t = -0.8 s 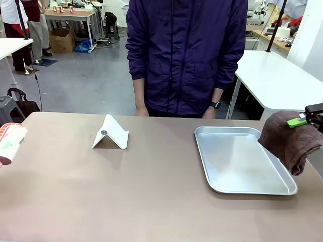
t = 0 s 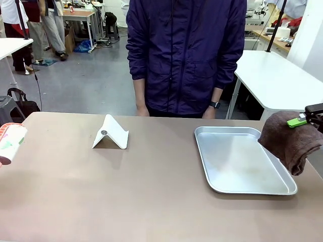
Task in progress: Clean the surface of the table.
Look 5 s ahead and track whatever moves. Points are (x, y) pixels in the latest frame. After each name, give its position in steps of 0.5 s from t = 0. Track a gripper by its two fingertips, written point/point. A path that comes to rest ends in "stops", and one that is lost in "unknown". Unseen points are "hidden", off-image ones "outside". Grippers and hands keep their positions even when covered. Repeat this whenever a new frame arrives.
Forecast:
pink lint roller with black handle: (2, 139) (11, 118) (54, 112) (97, 105) (117, 112) (120, 118) (119, 118) (118, 117) (116, 119) (117, 123) (118, 126)
folded brown towel: (290, 140) (263, 125) (226, 131) (190, 137) (175, 143) (175, 147) (173, 149) (169, 152) stops
robot's left gripper: outside outside (25, 65)/(25, 71) (91, 76)/(88, 81) (107, 100)/(103, 103) (111, 104)/(107, 107) (109, 104)/(105, 108) (111, 103)/(106, 106) (110, 105)/(106, 108) (110, 108)/(105, 110) (113, 113)/(108, 115)
robot's right gripper: (286, 124)/(286, 124) (258, 111)/(258, 111) (199, 98)/(199, 98) (169, 109)/(169, 109) (164, 139)/(164, 139) (166, 137)/(166, 137) (166, 136)/(166, 136) (158, 140)/(158, 140) stops

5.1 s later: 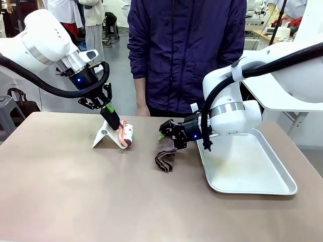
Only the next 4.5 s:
folded brown towel: (167, 152) (166, 152) (166, 152) (159, 153) (153, 153) stops
robot's left gripper: (113, 113)/(108, 115) (111, 112)/(107, 114) (112, 111)/(104, 115) (109, 112)/(97, 118) (97, 103)/(78, 113) (77, 108)/(64, 121) (49, 120)/(54, 136) (48, 102)/(64, 121) stops
robot's right gripper: (157, 140)/(157, 140) (157, 140)/(157, 140) (157, 142)/(155, 139) (160, 145)/(154, 136) (166, 145)/(157, 131) (183, 144)/(177, 124) (211, 153)/(213, 131) (230, 146)/(235, 124) (233, 144)/(239, 122) (232, 144)/(239, 122)

